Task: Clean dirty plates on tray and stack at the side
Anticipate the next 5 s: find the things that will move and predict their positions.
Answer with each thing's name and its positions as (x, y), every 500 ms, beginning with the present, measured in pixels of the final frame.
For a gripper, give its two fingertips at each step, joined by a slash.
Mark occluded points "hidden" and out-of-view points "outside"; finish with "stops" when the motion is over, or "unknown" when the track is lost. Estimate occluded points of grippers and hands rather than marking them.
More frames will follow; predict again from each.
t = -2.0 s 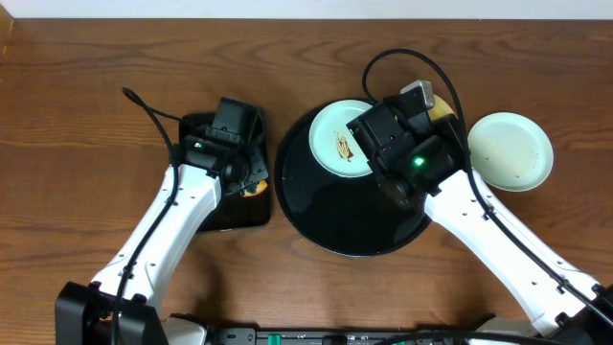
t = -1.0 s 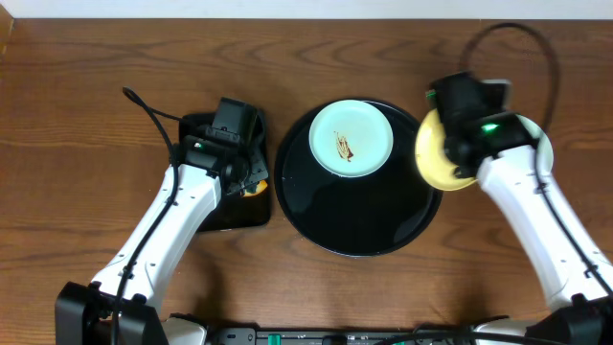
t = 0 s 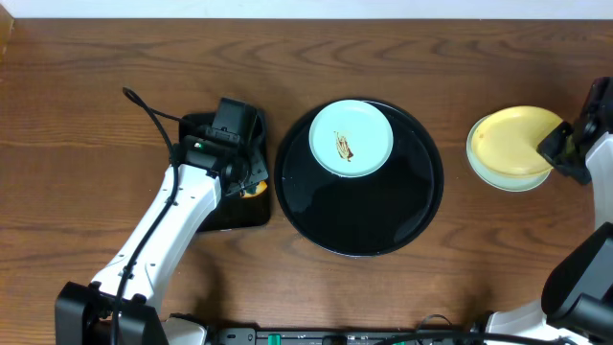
pale mint plate: (351, 138) (351, 138) (351, 138) (351, 146) (351, 158) (351, 161) (351, 162) (351, 162) (351, 163) (351, 165) (355, 167)
green and orange sponge: (252, 179) (252, 179) (252, 179) (260, 172) (273, 159) (331, 165) (357, 169) (347, 166) (320, 166) (282, 167) (250, 168)
robot's left gripper: (247, 174)/(248, 174) (247, 175)/(248, 174) (247, 175)/(248, 174) (247, 175)/(248, 174) (271, 159)/(273, 158) (338, 163)/(340, 163) (367, 174)/(369, 175) (355, 176)/(357, 176) (320, 156)/(322, 156) (291, 152)/(293, 152) (233, 163)/(235, 162)
robot's right gripper: (563, 159)/(563, 159) (533, 144)/(547, 156) (420, 130)/(435, 133) (387, 152)/(394, 153) (391, 168)/(391, 168) (389, 170)/(389, 170) (389, 170)/(389, 170) (389, 172)/(389, 172) stops

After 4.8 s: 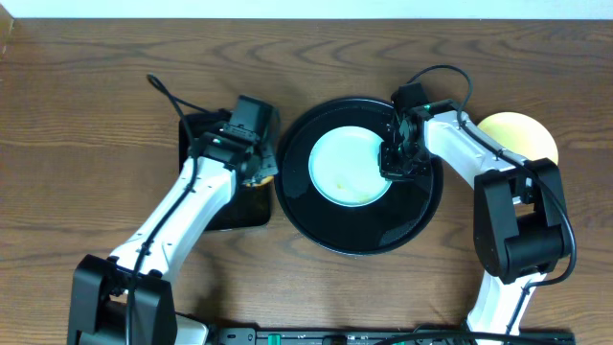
pale mint plate: (351, 166) (362, 169) (393, 159) (416, 148) (412, 148) (430, 148) (475, 148) (521, 148) (517, 149) stops
green and orange sponge: (260, 168) (235, 168) (229, 166) (235, 169) (229, 176) (220, 179) (218, 179) (217, 180) (216, 180) (227, 181) (229, 180)
robot's left gripper: (252, 164)/(254, 164) (220, 162)/(222, 162) (224, 164)/(225, 163) (232, 168)/(233, 167) (217, 183)/(218, 182) (216, 175)/(218, 175) (212, 180)/(214, 180) (211, 180)/(213, 180) (209, 180)/(215, 179) (224, 177)/(227, 177) (221, 180)/(225, 180)
robot's right gripper: (389, 178)/(391, 178) (394, 176)/(394, 176) (440, 140)/(440, 140) (448, 131)/(448, 131) (447, 132)/(447, 132) (451, 134)/(451, 134) (524, 143)/(524, 143) (583, 161)/(583, 161) (545, 144)/(561, 157) (507, 140)/(523, 150) (506, 144)/(522, 154)

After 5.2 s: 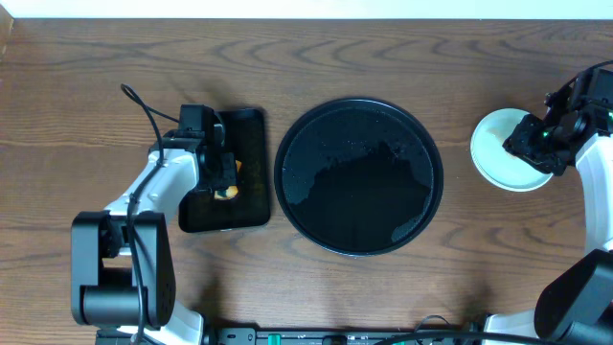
robot's left gripper: (221, 180)/(223, 179) (199, 165)/(224, 163) (200, 199)/(235, 195) (186, 207)/(228, 202) (181, 209)/(227, 210) stops
robot's right gripper: (506, 144)/(522, 154) (505, 144)/(521, 153) (439, 142)/(484, 146) (449, 163)/(497, 167) (459, 205)/(513, 207) (456, 225)/(509, 227) (459, 210)/(515, 209) (441, 195)/(497, 184) (436, 201)/(489, 192) stops

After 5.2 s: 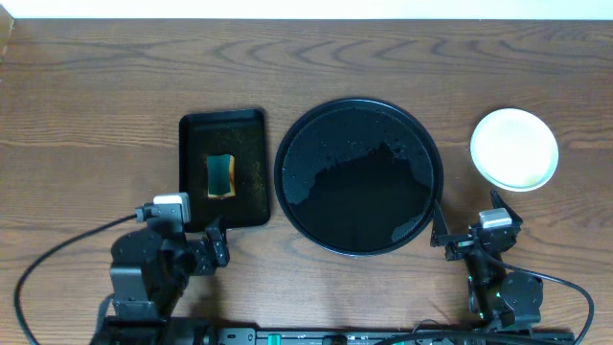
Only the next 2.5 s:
robot's left gripper: (179, 216)/(224, 216) (181, 201)/(224, 202) (179, 196)/(223, 198) stops

